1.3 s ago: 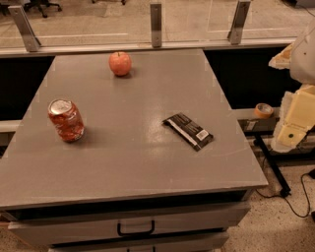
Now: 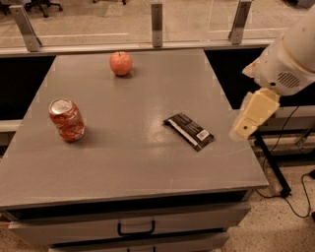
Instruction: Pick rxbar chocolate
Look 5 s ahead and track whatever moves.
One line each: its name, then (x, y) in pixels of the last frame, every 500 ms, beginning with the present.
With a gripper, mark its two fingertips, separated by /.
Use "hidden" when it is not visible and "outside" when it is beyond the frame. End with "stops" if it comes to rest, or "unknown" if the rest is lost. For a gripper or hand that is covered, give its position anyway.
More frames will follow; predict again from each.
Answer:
black RXBAR chocolate bar: (188, 131) (188, 131) (188, 131) (188, 131) (188, 131) (188, 131) (188, 131) (187, 131) (186, 132) (181, 111) (171, 76)
robot gripper: (236, 137)/(244, 72) (220, 134)/(244, 79) (202, 133)/(231, 83) (185, 135)/(213, 88) (172, 142)/(202, 97) (173, 144)/(200, 109) (172, 146)/(198, 114) (175, 144)/(194, 121) (180, 141)/(191, 125) (176, 120)/(187, 106) (168, 85)/(179, 71)

